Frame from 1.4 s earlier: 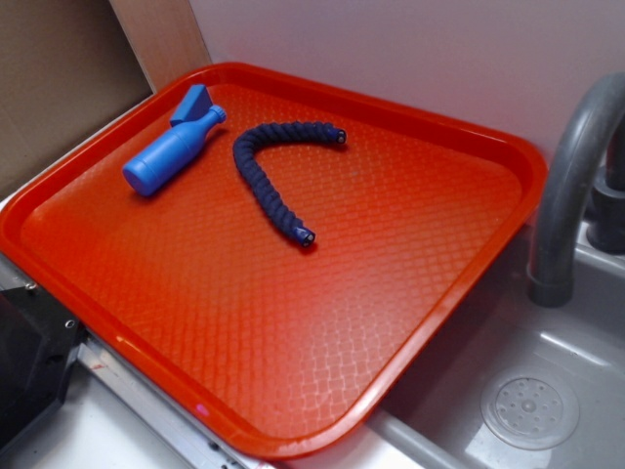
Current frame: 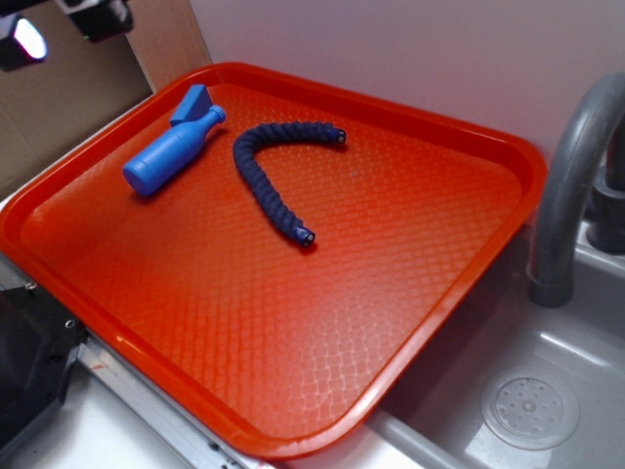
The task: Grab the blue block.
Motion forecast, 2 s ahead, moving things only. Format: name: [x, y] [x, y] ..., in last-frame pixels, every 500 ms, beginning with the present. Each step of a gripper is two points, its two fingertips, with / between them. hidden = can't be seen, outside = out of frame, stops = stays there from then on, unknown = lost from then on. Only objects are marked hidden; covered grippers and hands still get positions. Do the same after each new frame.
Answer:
blue block: [192, 107] [192, 107] [192, 106] [183, 105] [174, 105]
robot's right gripper: [53, 52]/[122, 30] [134, 75]/[194, 57] [172, 100]/[228, 86] [189, 110]/[232, 102] [175, 92]/[206, 89]

